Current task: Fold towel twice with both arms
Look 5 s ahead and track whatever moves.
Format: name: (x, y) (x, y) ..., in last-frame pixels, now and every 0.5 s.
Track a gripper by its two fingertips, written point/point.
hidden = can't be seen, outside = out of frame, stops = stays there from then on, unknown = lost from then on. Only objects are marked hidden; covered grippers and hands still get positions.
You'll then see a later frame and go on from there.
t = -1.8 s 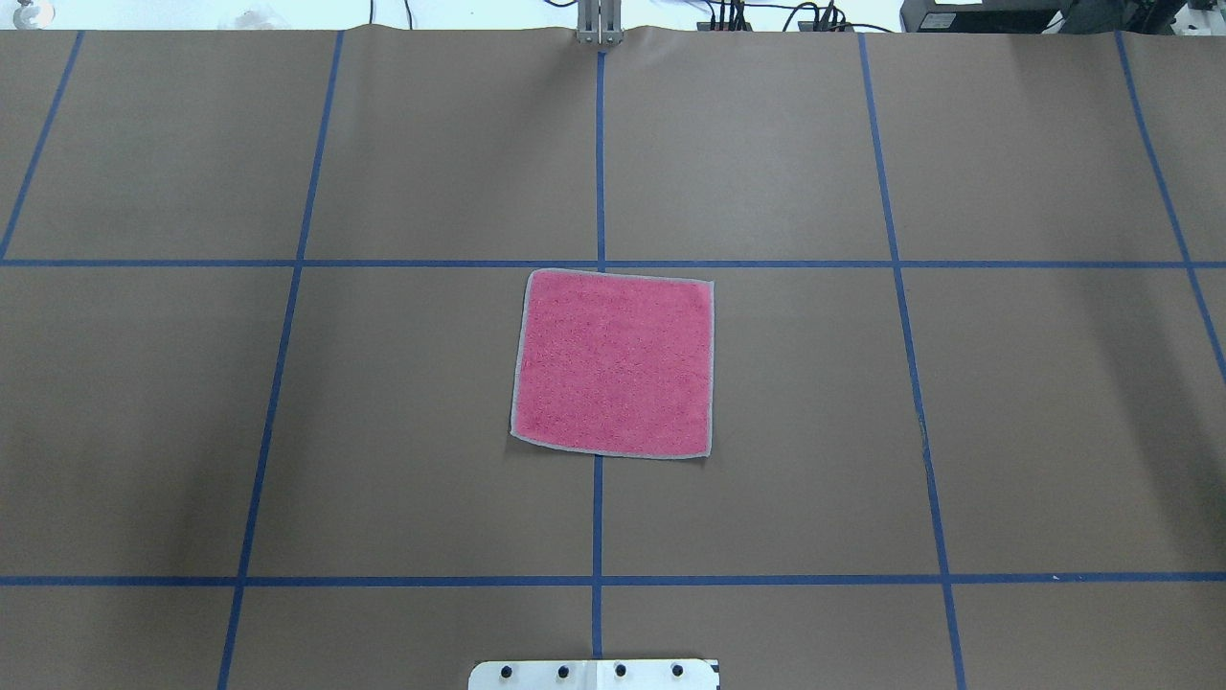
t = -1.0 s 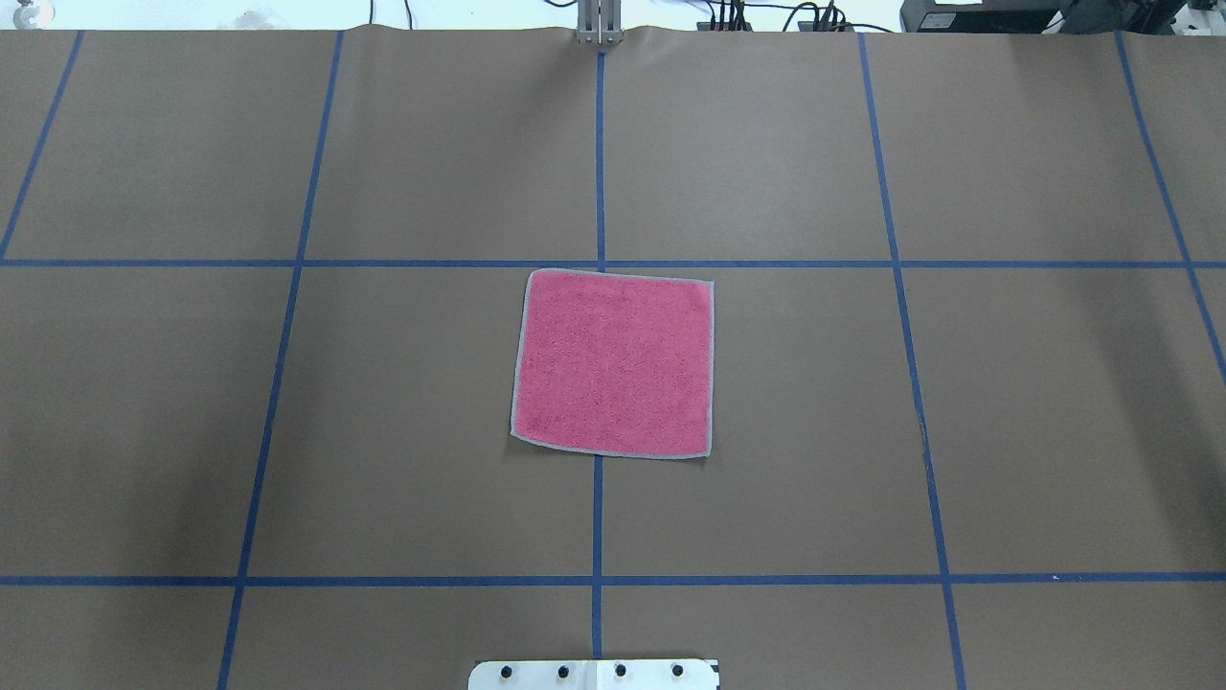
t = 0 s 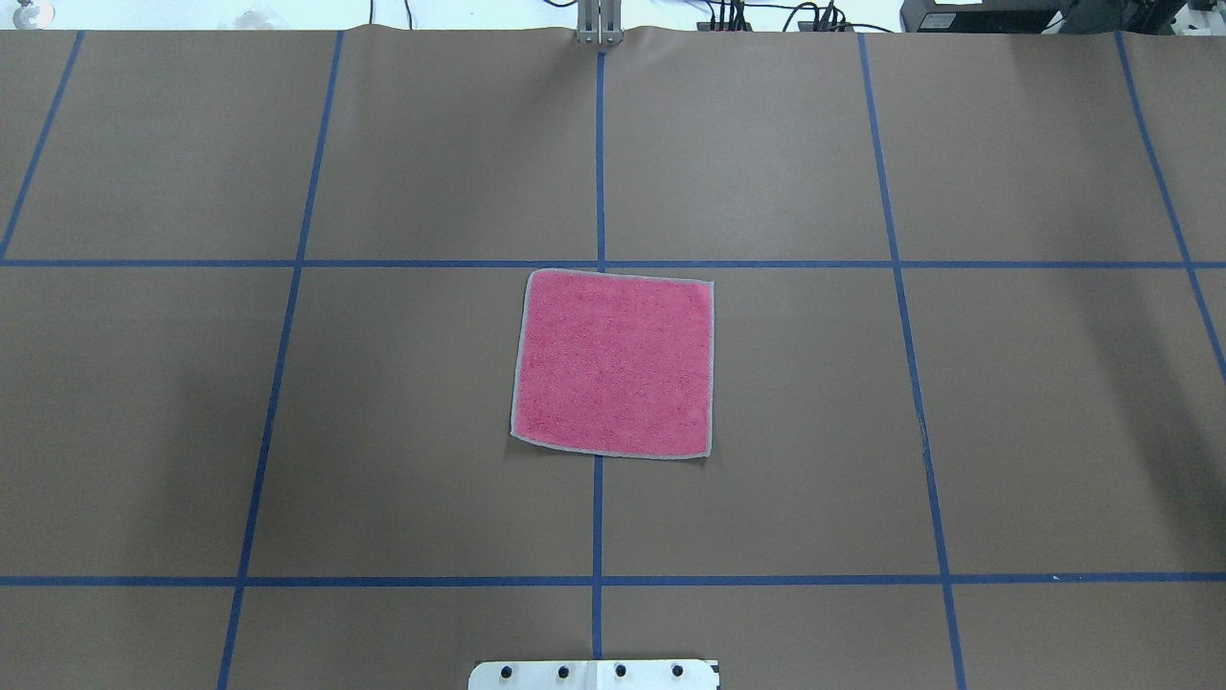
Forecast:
robot's left gripper: outside (54, 199)/(124, 189) (218, 240)/(290, 216) (361, 301)/(427, 265) (442, 375)/(504, 336) (472, 428)/(535, 394) (497, 429)/(551, 401) (502, 426)/(546, 404) (507, 427)/(542, 409) (511, 427)/(536, 414) (511, 428)/(533, 416)
robot's right gripper: outside outside (1162, 175)/outside (1017, 195)/(1080, 224) (899, 233)/(957, 268) (817, 273)/(875, 310) (777, 302)/(836, 338) (772, 310)/(831, 345) (767, 317)/(826, 352) stops

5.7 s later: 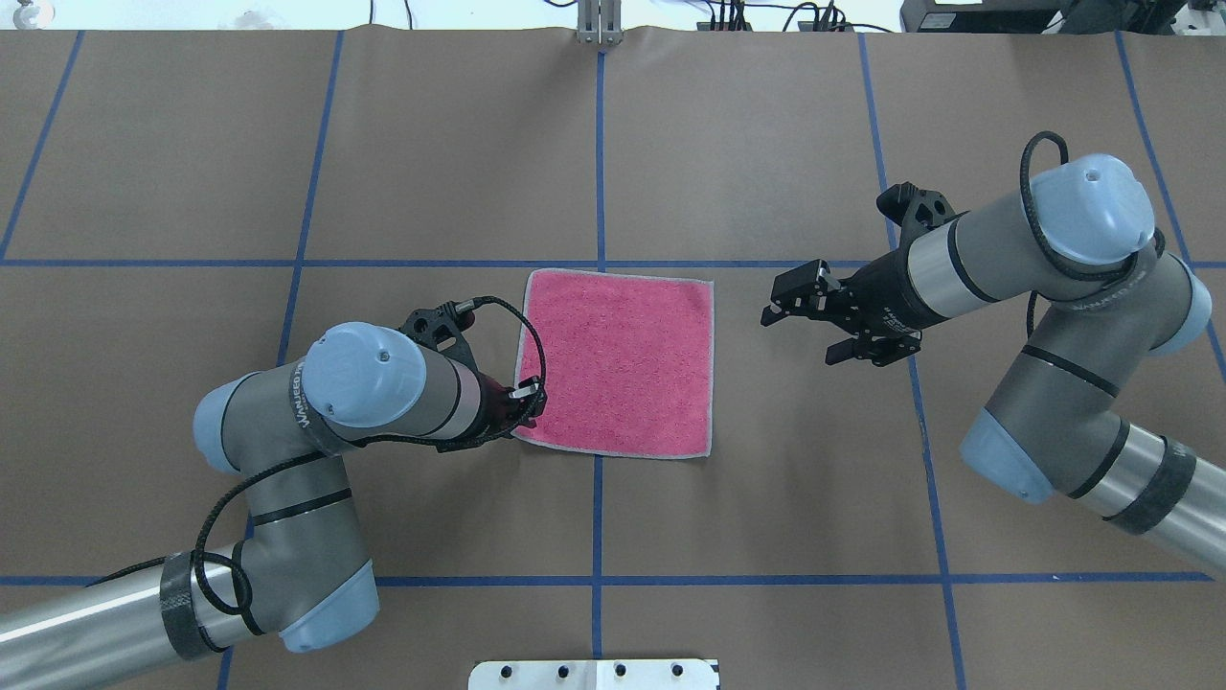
robot's right gripper: (766, 320)/(825, 355) (766, 320)/(825, 356) (765, 321)/(825, 357) (761, 329)/(821, 363) (718, 349)/(778, 382) (680, 387)/(741, 416) (678, 413)/(741, 441) (674, 428)/(736, 455) (682, 435)/(726, 454) (693, 442)/(716, 451) (698, 442)/(716, 450)

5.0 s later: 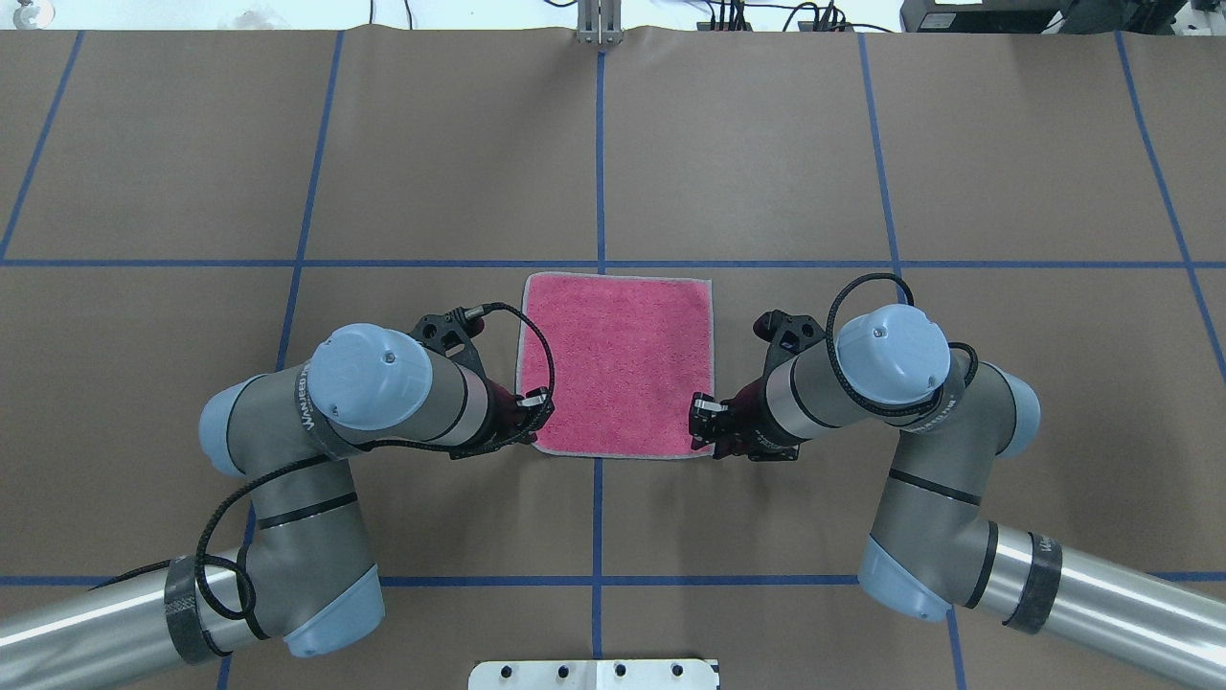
pink and gray towel: (617, 366) (617, 365) (621, 356) (619, 343) (618, 329) (616, 317) stops
robot's left gripper: (533, 436)/(533, 436) (538, 434)/(539, 433) (553, 394)/(553, 393) (540, 355)/(540, 354) (531, 332)/(532, 331) (521, 312)/(521, 312) (522, 311)/(523, 310) stops
robot's right gripper: (698, 442)/(716, 450) (706, 443)/(707, 443) (704, 416)/(704, 416) (714, 367)/(714, 367) (720, 328)/(721, 328) (711, 309)/(712, 309) (708, 298)/(709, 298) stops

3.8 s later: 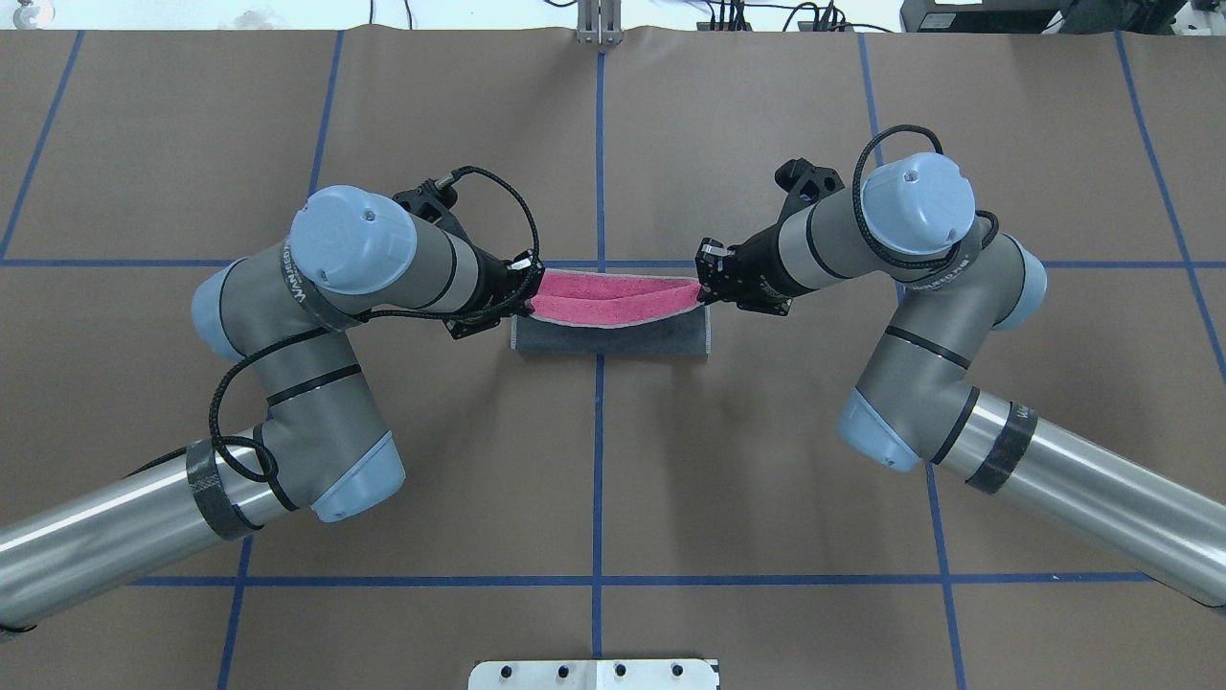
robot's left gripper: (528, 308)/(528, 308) (526, 307)/(526, 307) (524, 304)/(525, 304) (522, 305)/(536, 294) (495, 305)/(544, 265) (496, 301)/(550, 257) (506, 314)/(558, 271) (518, 333)/(570, 291) (532, 336)/(584, 293) (531, 329)/(583, 288) (545, 314)/(596, 272)
robot's right gripper: (703, 296)/(704, 296) (701, 296)/(701, 296) (703, 294)/(703, 294) (696, 289)/(710, 297) (676, 268)/(729, 302) (675, 261)/(731, 297) (686, 244)/(742, 281) (693, 238)/(748, 276) (694, 236)/(749, 274) (699, 237)/(754, 275) (703, 232)/(758, 270)

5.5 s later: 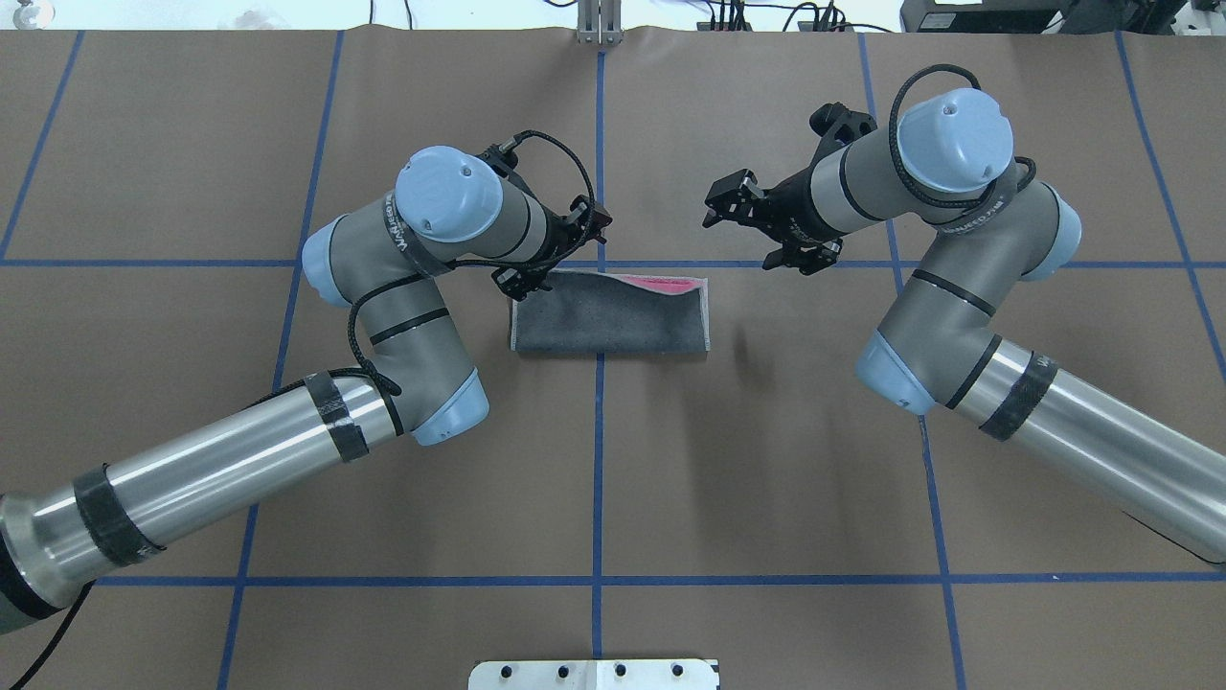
robot's left gripper: (550, 284)/(600, 241) (545, 259)/(593, 216) (537, 210)/(585, 163) (520, 185)/(570, 135) stops
robot's right gripper: (710, 223)/(764, 261) (721, 210)/(776, 249) (721, 209)/(776, 249) (695, 238)/(749, 277) (661, 292)/(716, 327) (666, 304)/(723, 336) (673, 308)/(732, 336) (673, 308)/(731, 335) (662, 304)/(714, 329) (668, 308)/(719, 332) (676, 313)/(719, 334)

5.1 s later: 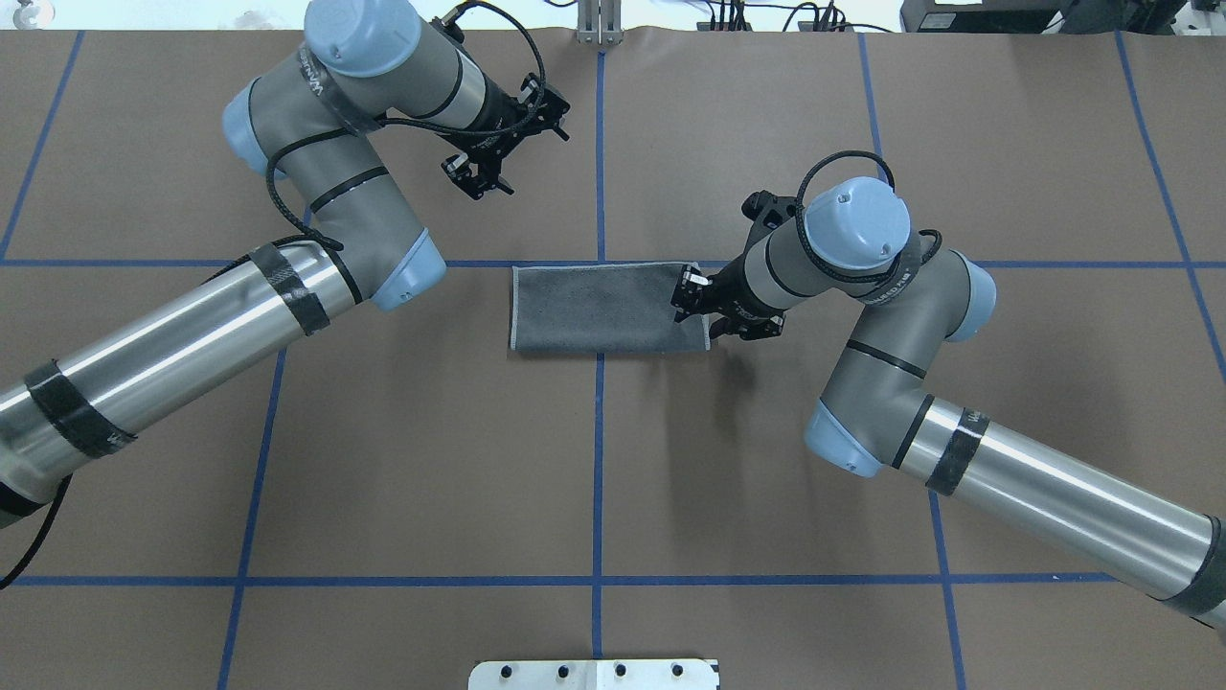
pink and gray towel: (609, 309) (609, 309) (641, 301) (670, 299) (657, 331) (638, 373) (619, 412) (614, 424) (609, 435) stops
robot's left gripper: (512, 188)/(562, 139) (512, 187)/(562, 138) (510, 184)/(560, 135) (506, 179)/(557, 129) (502, 174)/(552, 125) (500, 173)/(550, 124) (498, 170)/(549, 121) (500, 170)/(550, 121) (497, 179)/(549, 129) (469, 199)/(521, 148) (465, 261)/(519, 206)
robot's right gripper: (678, 315)/(715, 333) (694, 324)/(695, 324) (727, 294)/(727, 294) (758, 288)/(758, 288) (721, 347)/(722, 347) (646, 425)/(647, 426) (596, 465)/(598, 466) (578, 404)/(628, 445) (613, 301)/(673, 355) (652, 226)/(710, 282) (692, 177)/(749, 236)

